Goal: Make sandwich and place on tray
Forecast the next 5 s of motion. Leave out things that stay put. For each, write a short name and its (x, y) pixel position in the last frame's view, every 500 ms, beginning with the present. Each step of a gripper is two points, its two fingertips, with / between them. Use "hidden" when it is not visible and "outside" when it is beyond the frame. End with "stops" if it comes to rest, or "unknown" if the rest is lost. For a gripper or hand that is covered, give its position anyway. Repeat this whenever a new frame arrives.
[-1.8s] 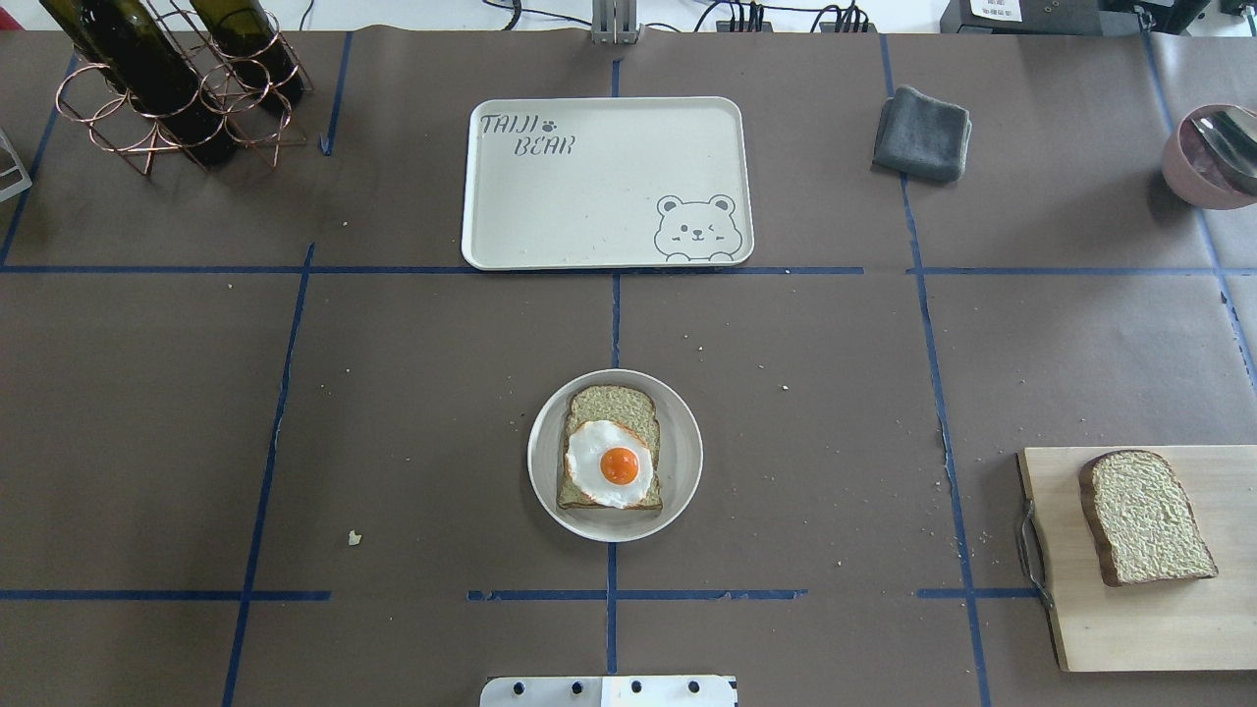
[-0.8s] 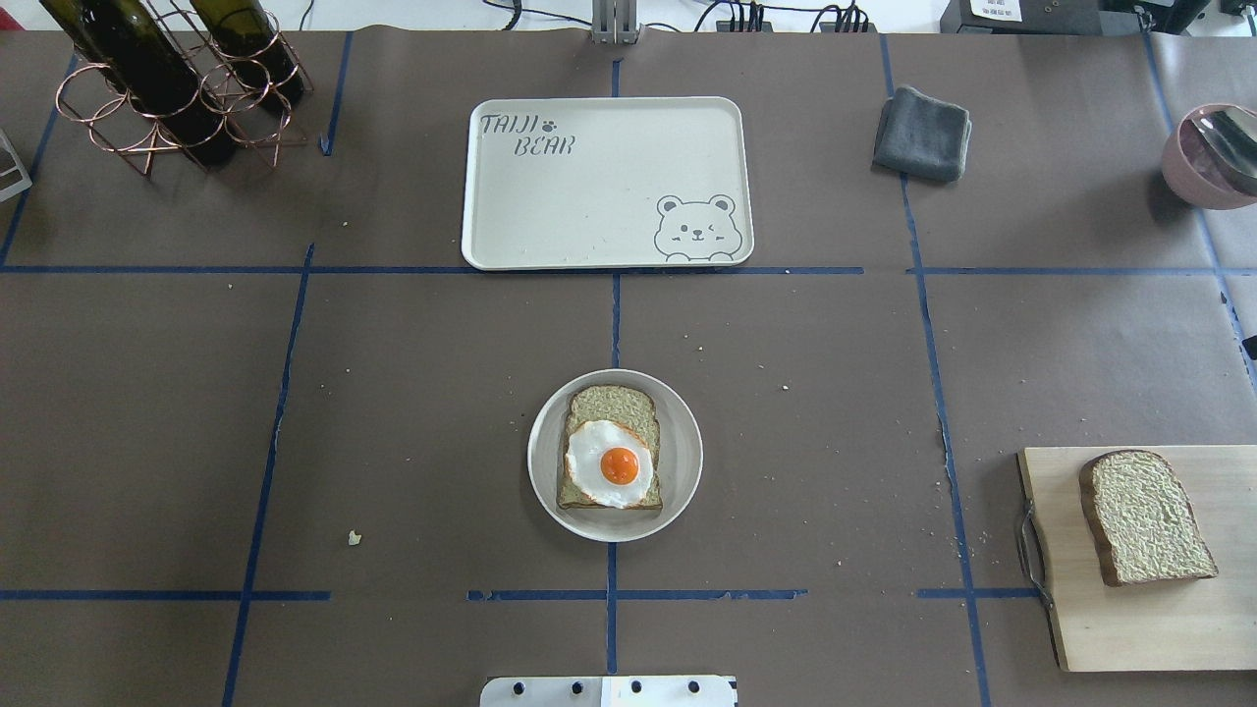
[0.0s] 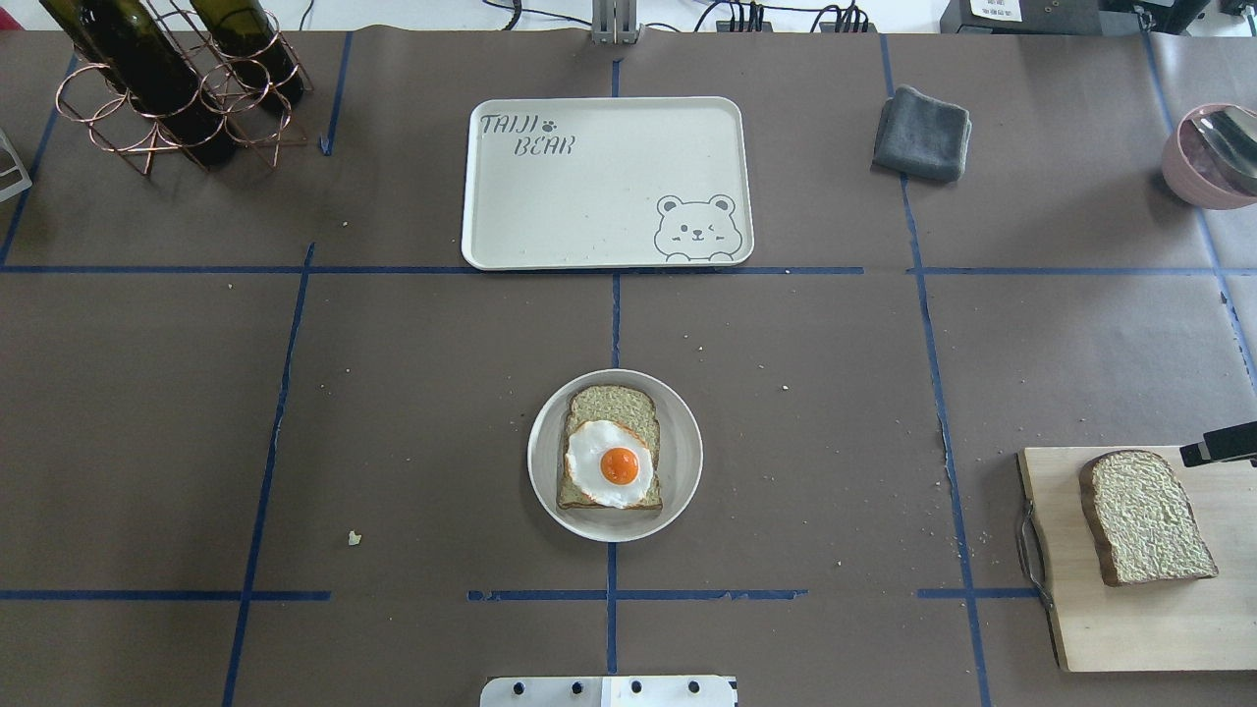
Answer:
plain bread slice: (1145, 518) (1143, 519) (1134, 520) (1124, 520) (1107, 517) (1048, 492) (847, 451) (643, 441) (625, 440) (606, 438) (605, 439)
robot's left gripper: outside outside outside outside outside outside outside outside outside outside (33, 319)/(81, 324)
robot's right gripper: (1166, 475)/(1230, 474) (1158, 501)/(1214, 502) (1146, 505)/(1171, 507) (1147, 507)/(1156, 507) (1140, 506)/(1145, 506) (1070, 474)/(1073, 474) (842, 396)/(845, 397) (666, 448)/(669, 449) (637, 442)/(640, 443) (645, 435)/(650, 436) (649, 401)/(692, 419)

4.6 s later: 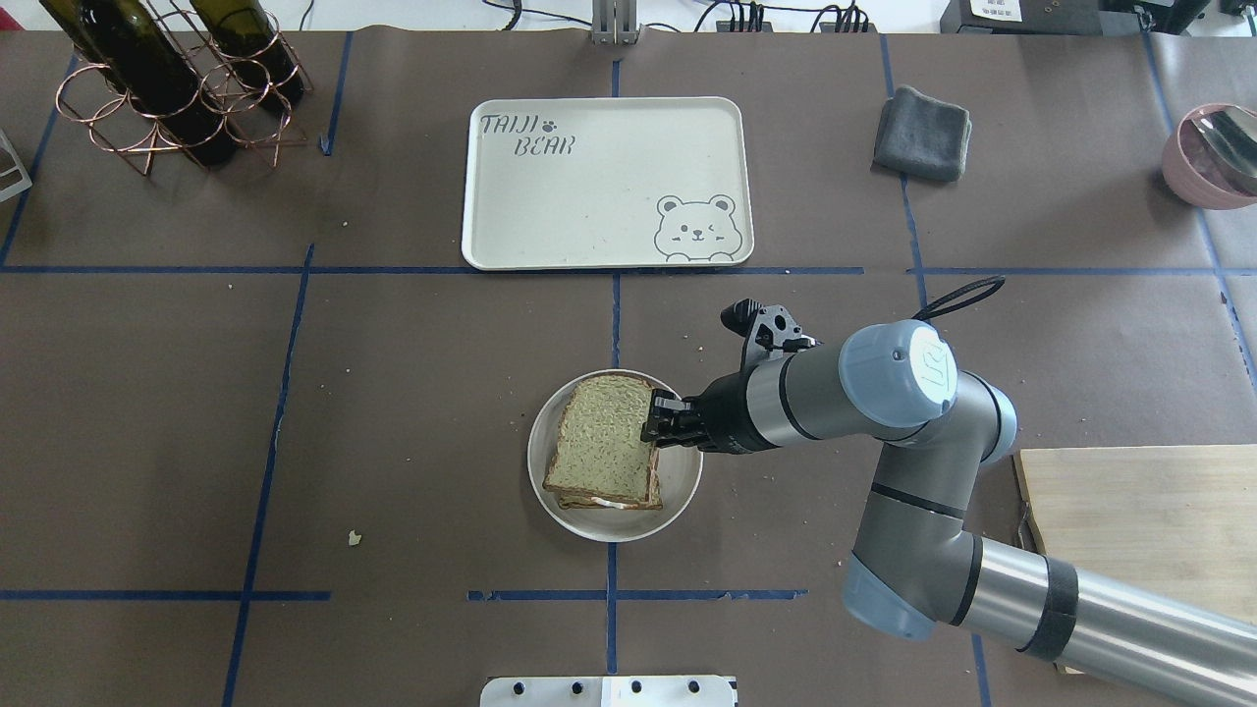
plain bread slice: (603, 438) (605, 440) (605, 440) (605, 440) (605, 440) (622, 408) (643, 370) (655, 285) (645, 186) (634, 166) (632, 169)
round white plate: (615, 456) (615, 456) (615, 456) (615, 456) (615, 456) (631, 425) (650, 389) (663, 307) (654, 206) (640, 184) (636, 187)
bread slice topped with fried egg: (611, 450) (611, 450) (611, 450) (611, 450) (611, 450) (627, 420) (646, 386) (658, 305) (649, 204) (637, 183) (634, 187)
robot's left gripper: outside (63, 332)/(110, 333) (326, 399)/(357, 388) (473, 457)/(499, 448) (523, 478)/(549, 471) (540, 476)/(558, 470) (559, 465)/(563, 464) (605, 351)/(608, 347) (603, 242)/(605, 238) (599, 238)/(602, 232) (551, 260)/(579, 227)
robot's right gripper: (644, 434)/(652, 437) (662, 386)/(709, 407) (801, 287)/(863, 318) (930, 259)/(1005, 267) (1011, 248)/(1094, 241) (1015, 249)/(1097, 241) (1015, 250)/(1097, 242) (1022, 256)/(1104, 249) (1025, 260)/(1107, 253) (1026, 260)/(1108, 253) (1042, 261)/(1125, 255)

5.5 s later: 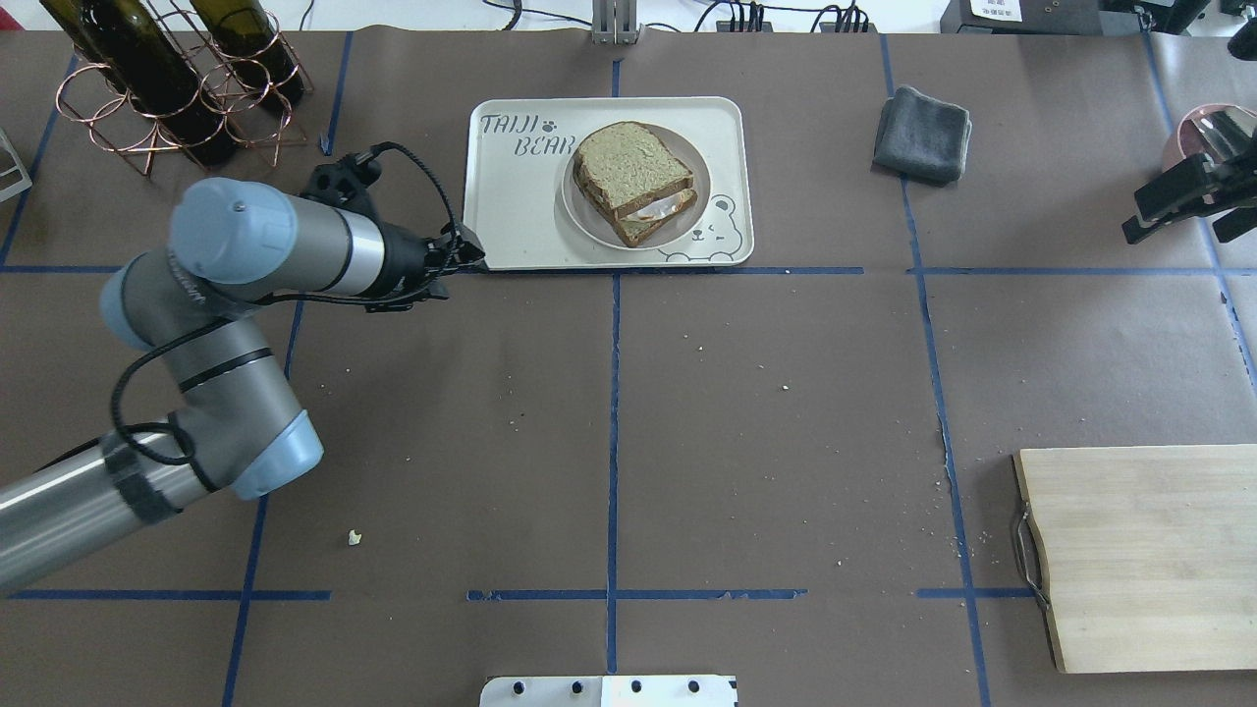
robot's left gripper: (378, 303)/(417, 285) (102, 306)/(148, 310) outside outside outside outside outside outside outside outside outside
robot's right gripper: (1164, 230)/(1247, 227) outside outside outside outside outside outside outside outside outside outside

